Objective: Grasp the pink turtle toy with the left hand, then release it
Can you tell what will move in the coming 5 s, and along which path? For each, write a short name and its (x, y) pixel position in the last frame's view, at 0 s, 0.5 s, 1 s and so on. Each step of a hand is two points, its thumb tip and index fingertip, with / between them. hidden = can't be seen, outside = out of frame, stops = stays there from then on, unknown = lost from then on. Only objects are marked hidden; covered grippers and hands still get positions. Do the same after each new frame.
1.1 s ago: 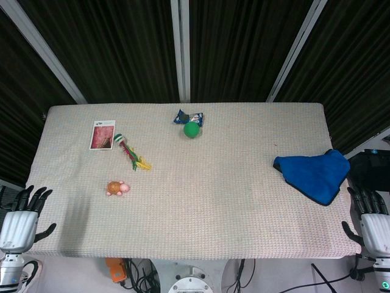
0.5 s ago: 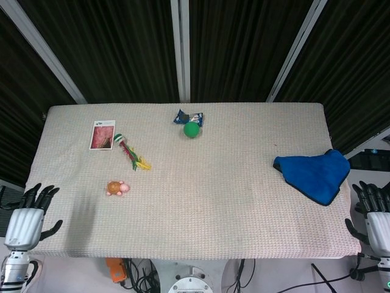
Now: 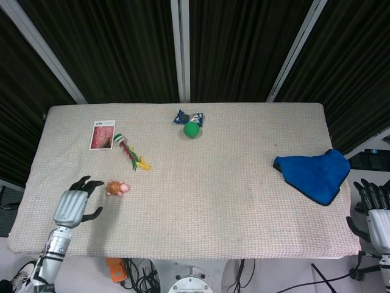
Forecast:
left robot hand: (101, 208)/(103, 183) (115, 195)/(117, 175) (114, 194)/(116, 176) (114, 191)/(114, 180) (118, 194)/(119, 178) (118, 196)/(120, 178) (117, 195)/(117, 183) (117, 196)/(118, 180) (118, 198)/(121, 174) (118, 193)/(120, 179) (118, 190)/(117, 181)

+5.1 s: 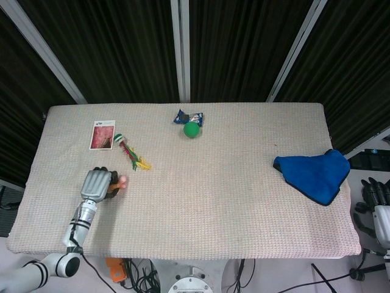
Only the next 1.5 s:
left robot hand: (118, 189)/(116, 181) (117, 189)/(116, 178) (102, 198)/(104, 165) (63, 221)/(60, 185)

